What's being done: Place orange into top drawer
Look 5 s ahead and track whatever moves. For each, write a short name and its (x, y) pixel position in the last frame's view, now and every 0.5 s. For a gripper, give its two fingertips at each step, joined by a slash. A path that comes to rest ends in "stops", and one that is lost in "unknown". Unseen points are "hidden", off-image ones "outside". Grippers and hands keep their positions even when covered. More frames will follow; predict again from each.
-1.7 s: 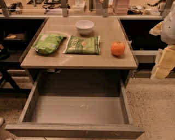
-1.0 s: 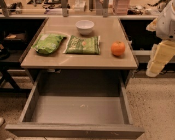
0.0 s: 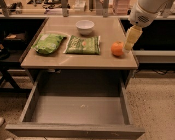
orange: (118, 48) (118, 48) (118, 48) (118, 48) (118, 48) (118, 48) (118, 48) (118, 48) (118, 48) (119, 49) (124, 52)
robot gripper: (125, 52)/(129, 20) (125, 52)/(128, 22) (120, 52)/(124, 28) (118, 54)/(121, 34) (117, 55)/(120, 37) (116, 56)/(119, 39) (115, 57)/(118, 41) (115, 56)/(118, 42) (115, 54)/(117, 44) (116, 54)/(118, 45) (121, 57)/(122, 48)

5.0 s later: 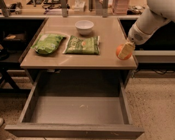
orange: (124, 52) (124, 58) (121, 66) (116, 74) (112, 83) (100, 93) (87, 101) (87, 101) (86, 102) stops
robot gripper: (121, 57)/(122, 48) (120, 63)/(122, 54) (117, 72)/(119, 62) (113, 81)/(115, 71) (108, 90)/(110, 79) (96, 99)/(98, 89) (83, 107)/(86, 98) (83, 107)/(86, 98) (82, 108)/(84, 99) stops

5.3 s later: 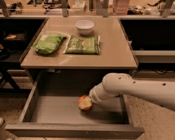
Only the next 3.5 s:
robot gripper: (81, 107)/(83, 100) (81, 107)/(83, 99) (79, 109)/(83, 97) (77, 111)/(83, 95) (76, 110)/(82, 94) (79, 108)/(85, 92) (84, 103)/(94, 84) (89, 101)/(100, 80)

